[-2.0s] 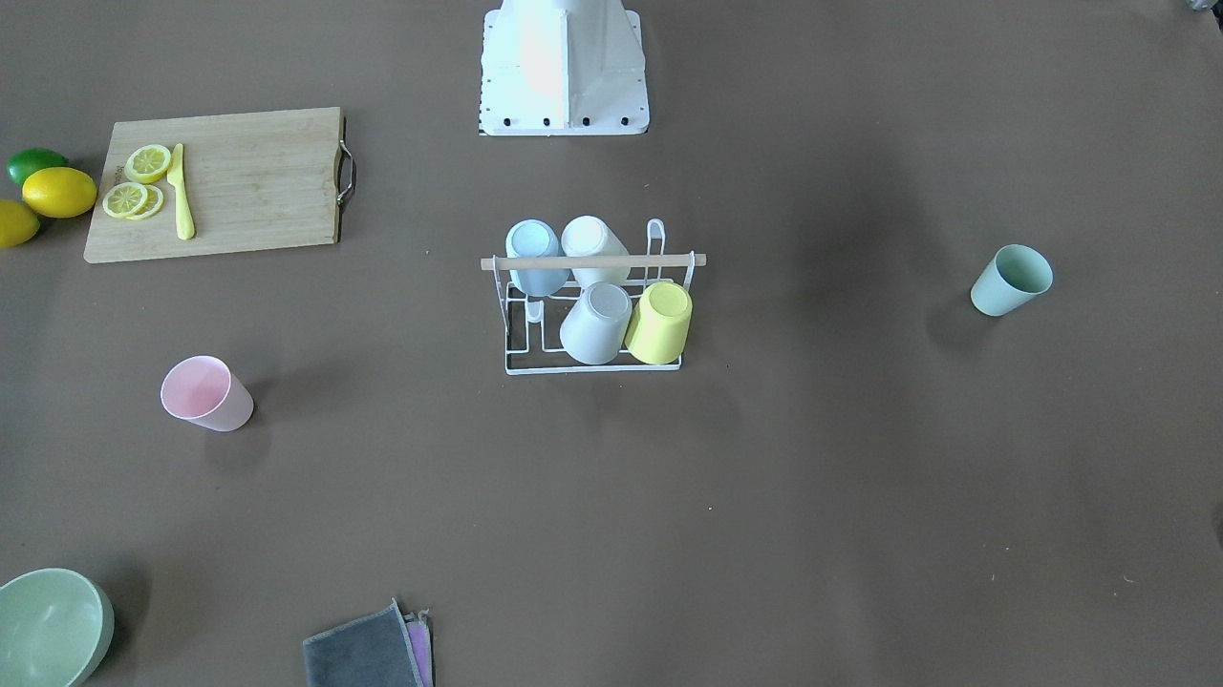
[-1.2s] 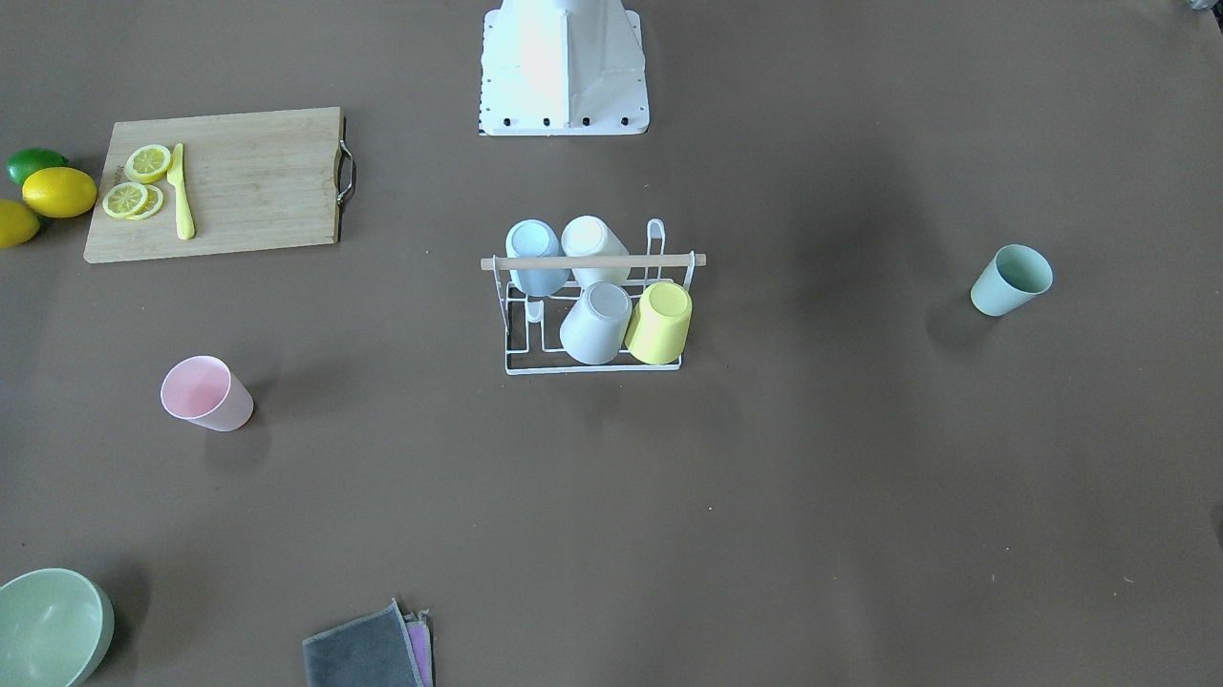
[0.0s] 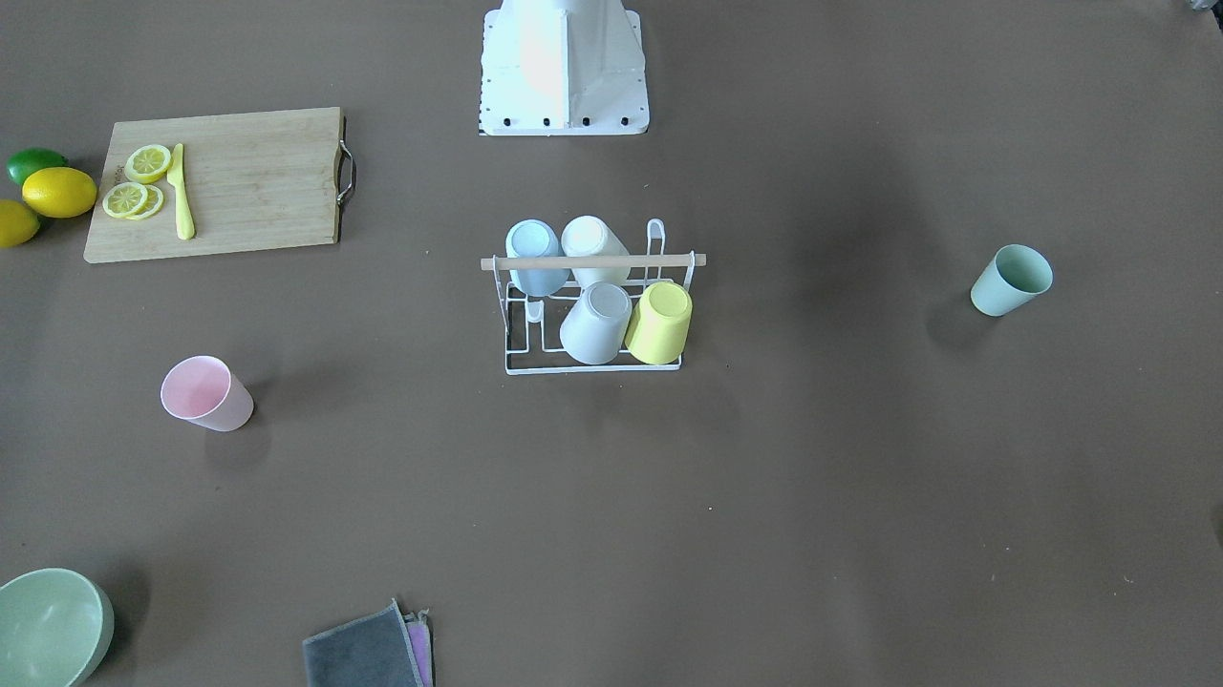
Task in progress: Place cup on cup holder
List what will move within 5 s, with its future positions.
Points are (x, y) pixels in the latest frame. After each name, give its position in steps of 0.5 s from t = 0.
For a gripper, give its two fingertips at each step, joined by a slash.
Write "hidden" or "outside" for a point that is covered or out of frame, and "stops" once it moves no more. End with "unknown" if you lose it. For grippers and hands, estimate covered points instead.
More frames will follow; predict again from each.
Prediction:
robot's left gripper: outside outside outside outside outside/(1171, 292) (1164, 347)/(1085, 325) (1099, 338)/(1026, 319) (1054, 326)/(987, 304) (1044, 321)/(982, 294) (1036, 322)/(977, 294) (1026, 321)/(968, 293)
robot's right gripper: outside outside outside outside outside (69, 287)/outside (157, 343)/(75, 392) (227, 351)/(165, 410) (242, 359)/(208, 429) (245, 359)/(229, 431) (239, 364)/(226, 435)

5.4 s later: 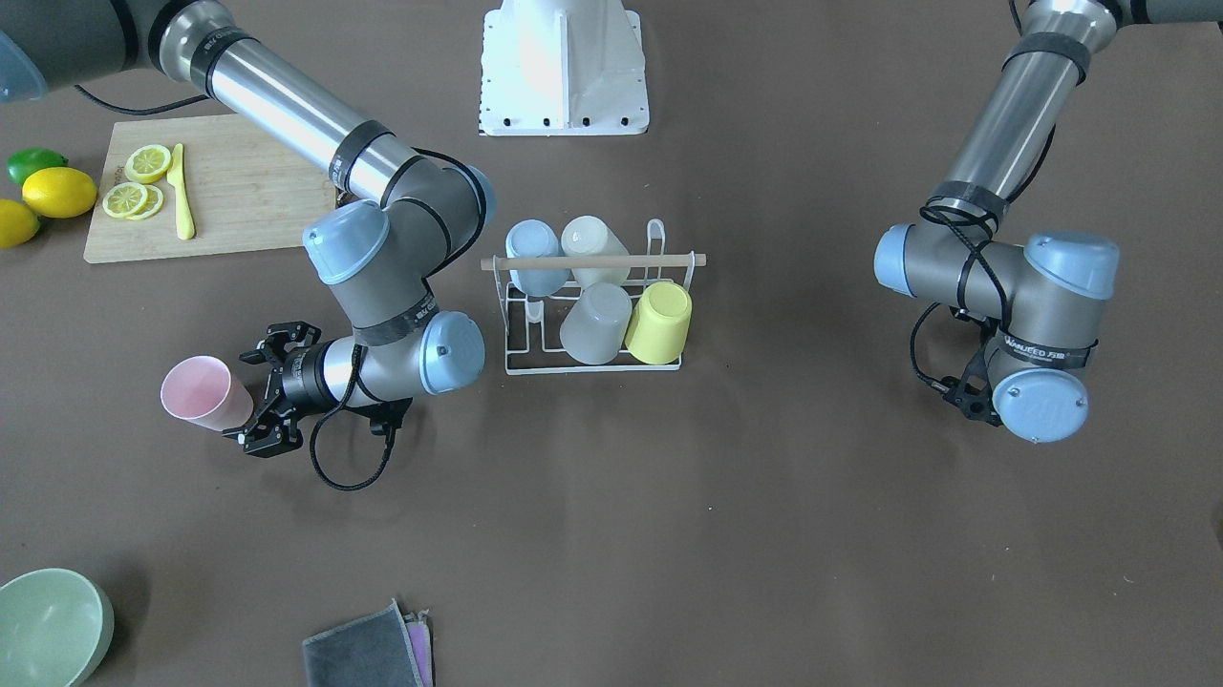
robot's right gripper: (246, 361)/(231, 431) (251, 359)/(238, 426) (248, 361)/(234, 427) (246, 362)/(233, 428) (243, 363)/(228, 430) (237, 363)/(222, 430) (230, 362)/(215, 429) (224, 361)/(209, 428) (214, 360)/(199, 427) (207, 360)/(191, 426) (196, 357)/(179, 423)

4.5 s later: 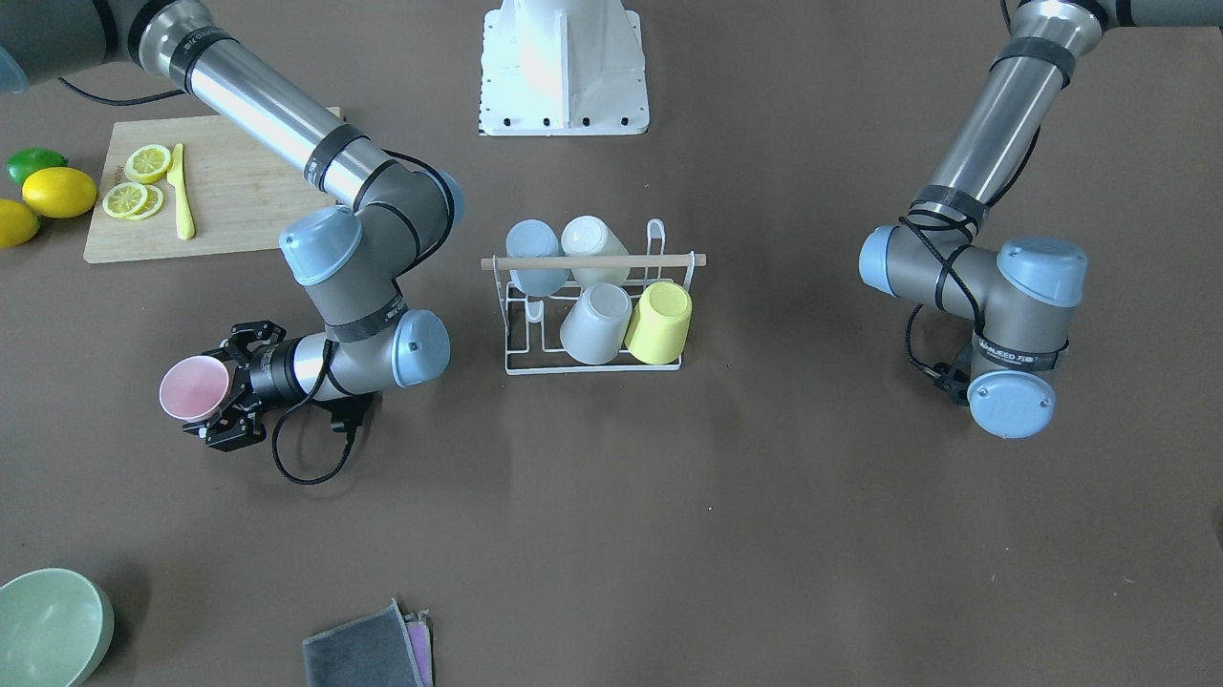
pink cup: (204, 393) (194, 390) (187, 388) (181, 387) (171, 385) (146, 383) (122, 381) (85, 385) (36, 395) (100, 400) (183, 404)
mint green cup: hidden hidden hidden hidden hidden hidden hidden (1126, 244) (1119, 264) (1095, 239) (1068, 206)
robot's left gripper: (1034, 307)/(978, 277) (1036, 307)/(980, 276) (1032, 303)/(984, 277) (1045, 295)/(1003, 273) (1100, 285)/(1053, 262) (1128, 271)/(1074, 249) (1142, 255)/(1082, 232) (1157, 262)/(1091, 239) (1144, 294)/(1076, 272) (1120, 275)/(1057, 250) (1086, 237)/(1027, 203)
robot's right gripper: (207, 360)/(191, 426) (196, 357)/(179, 423) (190, 356)/(173, 422) (184, 356)/(166, 422) (173, 357)/(155, 420) (159, 367)/(143, 419) (124, 371)/(101, 426) (94, 342)/(55, 398) (42, 355)/outside (102, 365)/(68, 430) (191, 383)/(174, 446)

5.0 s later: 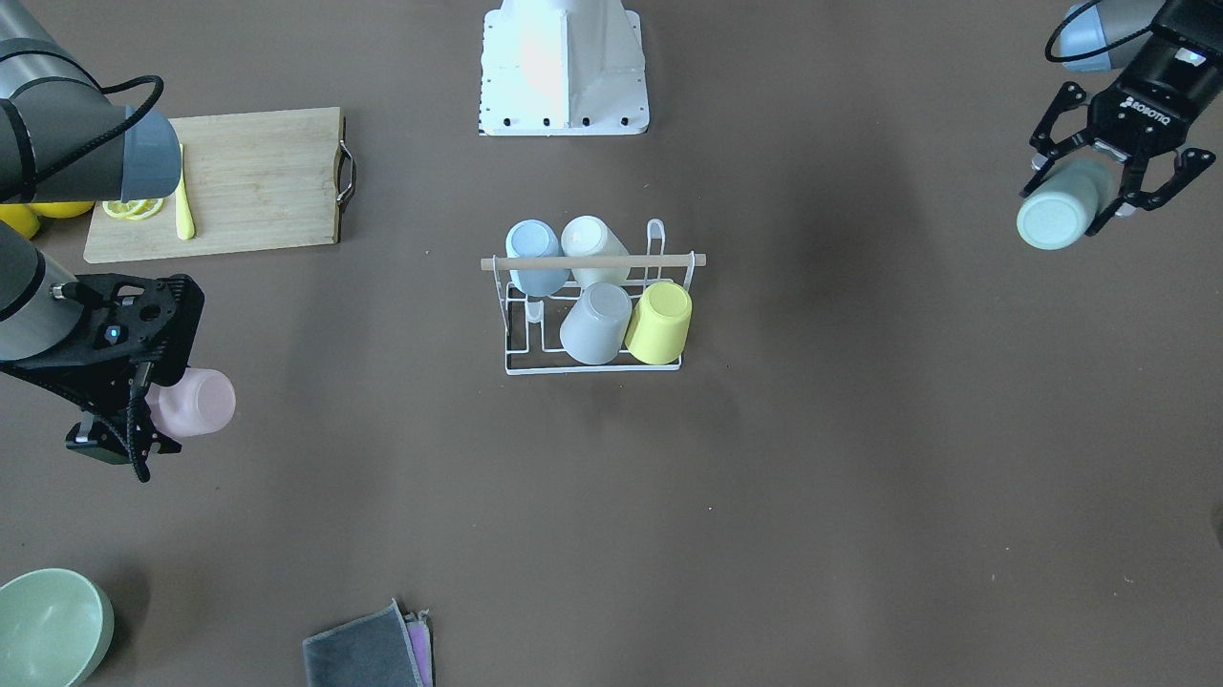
pink cup: (187, 405) (208, 417) (224, 417) (236, 410) (249, 400) (281, 369) (323, 337) (387, 307) (451, 278) (488, 260) (507, 254)
mint green cup: (1066, 204) (945, 192) (830, 164) (719, 129) (681, 138) (675, 150) (669, 163) (663, 177) (658, 191) (653, 201) (651, 207)
robot's left gripper: (1079, 236)/(1021, 201) (962, 217)/(910, 176) (825, 187)/(779, 149) (718, 132)/(673, 101) (695, 147)/(651, 118) (693, 152)/(649, 124) (684, 174)/(638, 147) (677, 191)/(631, 164) (676, 198)/(630, 172) (666, 213)/(621, 188) (666, 216)/(621, 191)
robot's right gripper: (193, 383)/(176, 446) (218, 403)/(204, 464) (243, 408)/(223, 468) (269, 401)/(239, 463) (298, 387)/(260, 451) (312, 364)/(269, 431) (403, 317)/(362, 379) (490, 261)/(464, 319) (501, 260)/(490, 320) (521, 242)/(519, 295) (538, 247)/(538, 297)

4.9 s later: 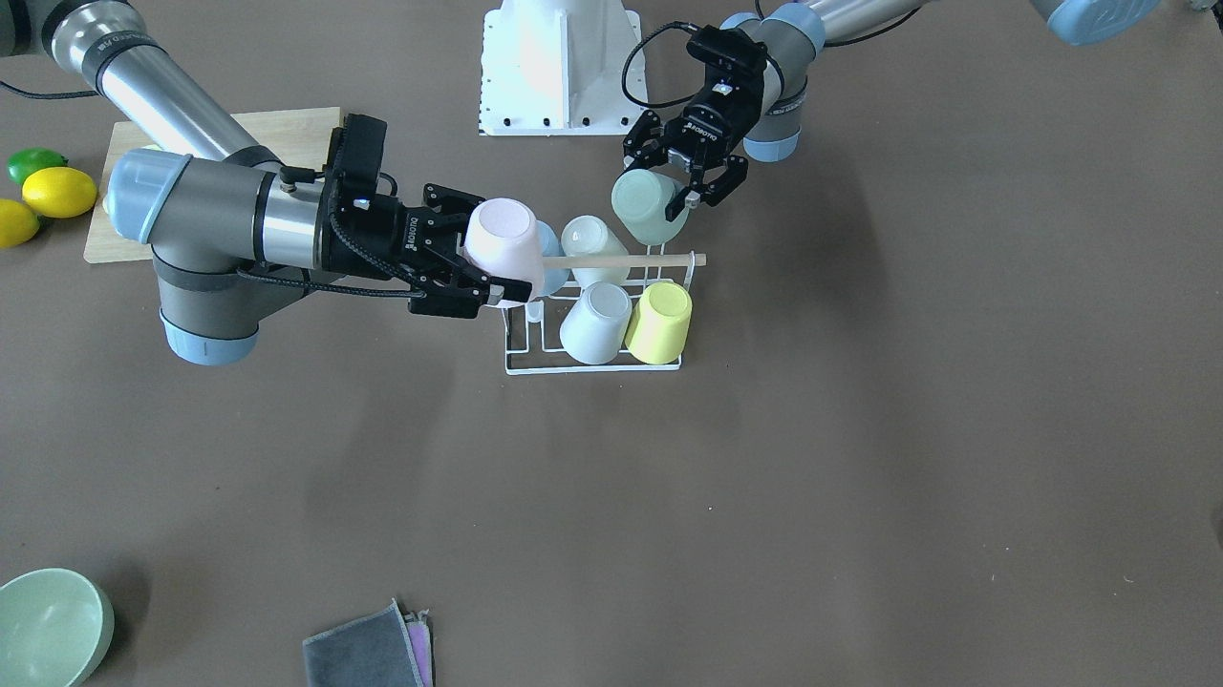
pink cup: (503, 252) (524, 261) (524, 277) (529, 282) stops
mint green cup: (650, 206) (655, 210) (659, 213) (658, 225) (655, 238) (654, 250) stops
robot's left gripper: (665, 216)/(621, 190) (670, 218)/(625, 193) (672, 223)/(628, 199) (689, 220)/(629, 186) (695, 216)/(632, 182) (713, 192)/(641, 155) (727, 200)/(650, 168) (748, 302)/(670, 281) (811, 383)/(719, 360) (1076, 463)/(961, 435) (1139, 472)/(1026, 450)
robot's right gripper: (534, 243)/(534, 293) (553, 252)/(554, 301) (553, 267)/(552, 316) (560, 276)/(559, 325) stops

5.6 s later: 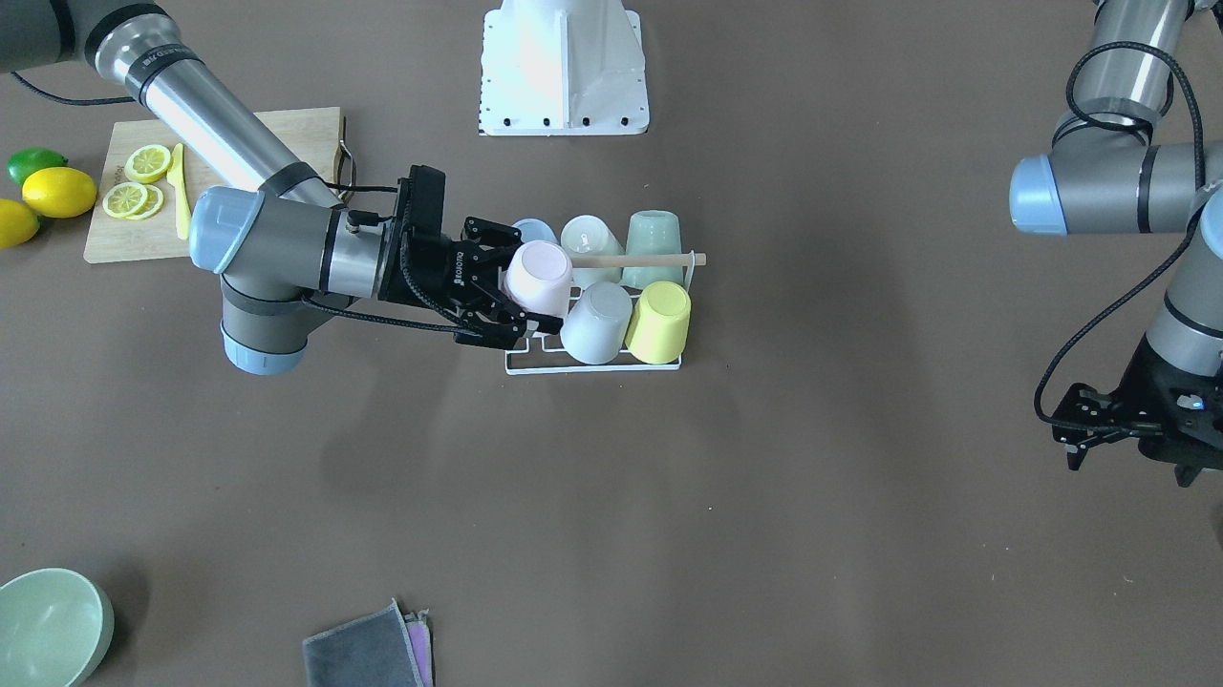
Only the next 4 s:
pink cup: (535, 284) (532, 321) stops
robot's left gripper: (1174, 481)/(1074, 465) (1172, 476)/(1077, 463) outside/(1140, 431) outside outside outside outside outside outside
robot's right gripper: (562, 272)/(564, 325) (558, 264)/(559, 331) (557, 266)/(557, 332) (542, 287)/(540, 358) (509, 339)/(496, 419) (448, 384)/(416, 466) (358, 433)/(294, 492) (241, 394)/(166, 451) (96, 301)/(12, 347)

